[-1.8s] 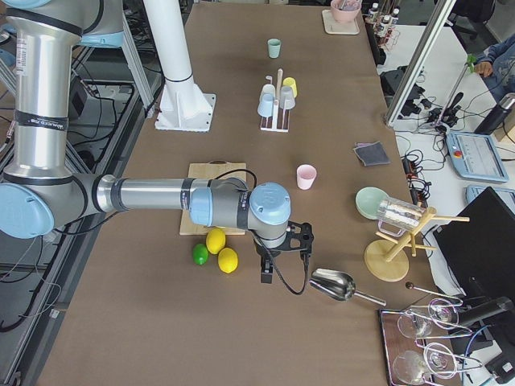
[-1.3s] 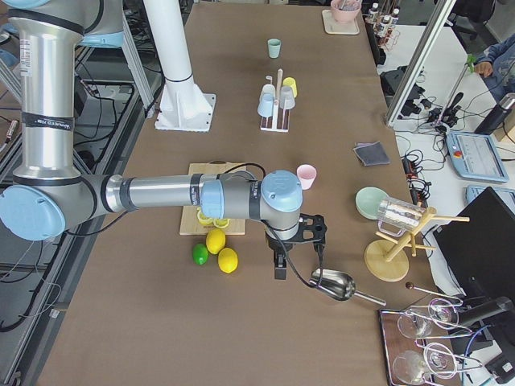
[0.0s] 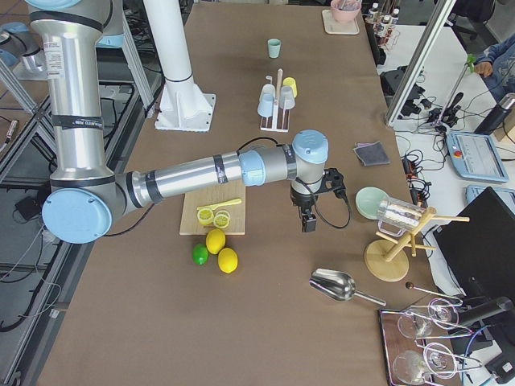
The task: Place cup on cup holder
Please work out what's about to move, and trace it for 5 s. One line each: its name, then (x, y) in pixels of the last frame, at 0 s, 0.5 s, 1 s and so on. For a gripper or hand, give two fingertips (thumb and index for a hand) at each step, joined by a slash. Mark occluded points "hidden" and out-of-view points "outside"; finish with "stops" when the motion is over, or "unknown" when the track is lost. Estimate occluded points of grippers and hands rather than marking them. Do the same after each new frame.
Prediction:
human hand: (485, 76)/(477, 74) (485, 76)/(477, 74) (485, 76)/(477, 74) (485, 76)/(477, 74) (487, 75)/(479, 73) (500, 70)/(494, 68) (511, 66)/(507, 64) outside outside outside outside
robot's left gripper: outside/(282, 2) outside/(281, 2) outside/(281, 2) outside/(281, 2) outside/(281, 2) outside/(281, 2) outside/(281, 2) outside/(290, 2) outside/(297, 7) (297, 15)/(291, 24) (301, 24)/(296, 33)
robot's right gripper: (297, 206)/(305, 230) (297, 202)/(308, 222) (309, 194)/(322, 212) (312, 185)/(326, 202) (312, 172)/(329, 184) (313, 160)/(331, 170) (315, 153)/(333, 162) (310, 153)/(328, 161) (304, 159)/(322, 165) (300, 164)/(319, 170) (298, 169)/(317, 175)

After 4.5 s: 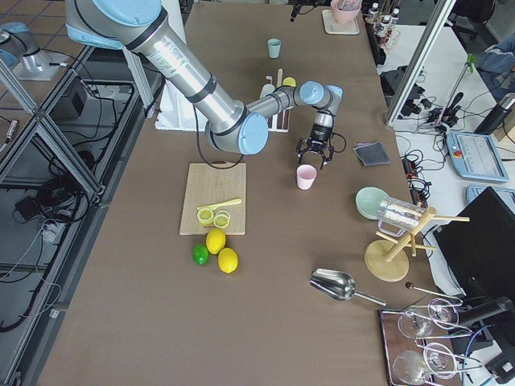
robot's left gripper: (297, 14)/(292, 22) (301, 24)/(296, 32) (298, 30)/(294, 38) (294, 35)/(290, 43) (290, 41)/(286, 49) (289, 43)/(286, 51) (285, 45)/(283, 54) (282, 47)/(279, 56) (279, 48)/(276, 57) stops
robot's right gripper: (300, 164)/(319, 170) (298, 169)/(318, 174) (296, 174)/(316, 180) (295, 179)/(315, 184) (293, 182)/(313, 187) (293, 184)/(313, 189) (293, 185)/(313, 190) (293, 185)/(313, 191) (293, 187)/(314, 192) (295, 189)/(310, 192) (296, 189)/(311, 193)

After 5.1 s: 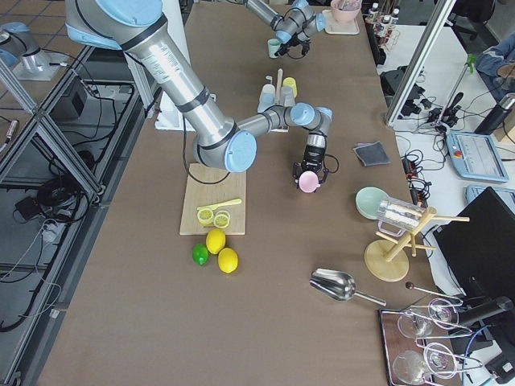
pink cup: (308, 182) (314, 184) (321, 186) (327, 188) (323, 185) (320, 180) (323, 173) (326, 165) (328, 159) (331, 151) (332, 143)
mint green cup: (274, 48) (274, 48) (274, 48) (274, 48) (274, 48) (274, 48) (274, 48) (274, 47) (277, 40) (282, 33) (292, 27)
human hand: (503, 76)/(498, 73) (502, 76)/(498, 73) (502, 76)/(497, 74) (501, 76)/(497, 74) (501, 76)/(496, 73) (501, 76)/(496, 73) (501, 76)/(496, 73) (501, 75)/(496, 72) (504, 74)/(499, 71) (504, 71)/(499, 68) (503, 64)/(498, 61)
robot's left gripper: (278, 48)/(275, 56) (278, 48)/(275, 57) (277, 49)/(274, 57) (277, 50)/(274, 58) (276, 51)/(273, 59) (276, 51)/(272, 59) (275, 51)/(272, 59) (274, 52)/(272, 58) (274, 47)/(272, 53) (284, 35)/(281, 40) (295, 31)/(290, 36)
robot's right gripper: (298, 189)/(313, 193) (301, 184)/(317, 187) (312, 181)/(329, 185) (318, 190)/(335, 196) (314, 183)/(330, 192) (315, 176)/(330, 186) (317, 167)/(332, 175) (320, 159)/(335, 166) (321, 154)/(337, 159) (323, 144)/(339, 148) (321, 128)/(339, 131)

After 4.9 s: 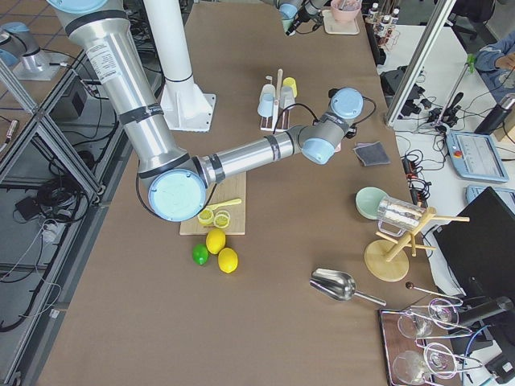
pink cup: (332, 143) hidden hidden hidden hidden hidden hidden hidden (286, 99) stops
mint green cup: (289, 26) (300, 29) (311, 30) (313, 31) (305, 32) (298, 34) (287, 42) (276, 50) (271, 57) (272, 62) (272, 65)
human hand: (501, 68)/(496, 65) (509, 52)/(506, 51) outside outside outside outside outside outside outside outside outside
robot's left gripper: (292, 31)/(287, 36) (306, 35)/(299, 40) (317, 36)/(309, 40) (325, 30)/(316, 34) (323, 27)/(312, 31) (309, 32)/(298, 36) (291, 40)/(281, 44) (281, 47)/(271, 52) (281, 54)/(272, 59) (282, 59)/(272, 64) (282, 60)/(272, 66)
robot's right gripper: (322, 133)/(339, 136) (320, 117)/(338, 120) (326, 99)/(343, 103) (325, 82)/(341, 88) (313, 70)/(328, 77) (298, 60)/(312, 67) (289, 64)/(303, 70) (283, 72)/(297, 77) (286, 73)/(299, 78) (288, 75)/(302, 80) (289, 77)/(302, 82)

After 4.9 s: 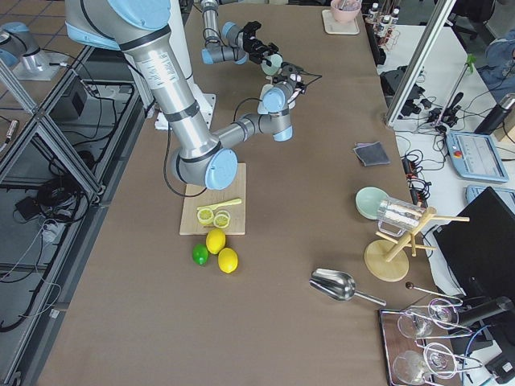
mint green cup: (272, 64) (272, 67) (272, 69) (270, 74) (268, 79) (267, 84) stops
robot's left gripper: (282, 60)/(272, 66) (282, 62)/(273, 68) (282, 64)/(273, 70) (282, 66)/(272, 72) (281, 67)/(272, 73) (282, 64)/(269, 72) (286, 50)/(273, 57) (304, 24)/(291, 34) (321, 26)/(308, 37) (326, 29)/(313, 39) (316, 30)/(307, 39)

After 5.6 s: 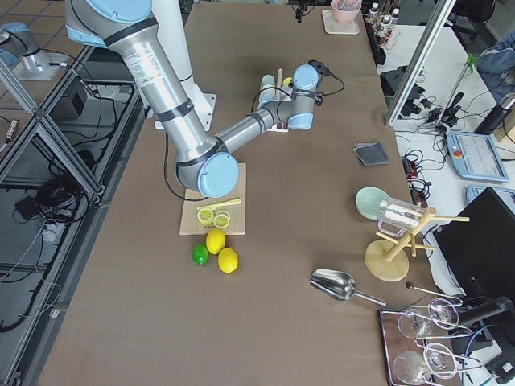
human hand: outside outside outside (501, 75)/(494, 73) (496, 81)/(488, 80) (491, 87)/(483, 86) stops
robot's left gripper: (305, 13)/(299, 24) outside/(293, 5) outside outside outside outside stops
robot's right gripper: (298, 90)/(314, 102) (309, 120)/(323, 136) (303, 158)/(315, 177) (296, 200)/(306, 222) (287, 234)/(287, 261) (271, 252)/(266, 280) (269, 258)/(263, 286) stops

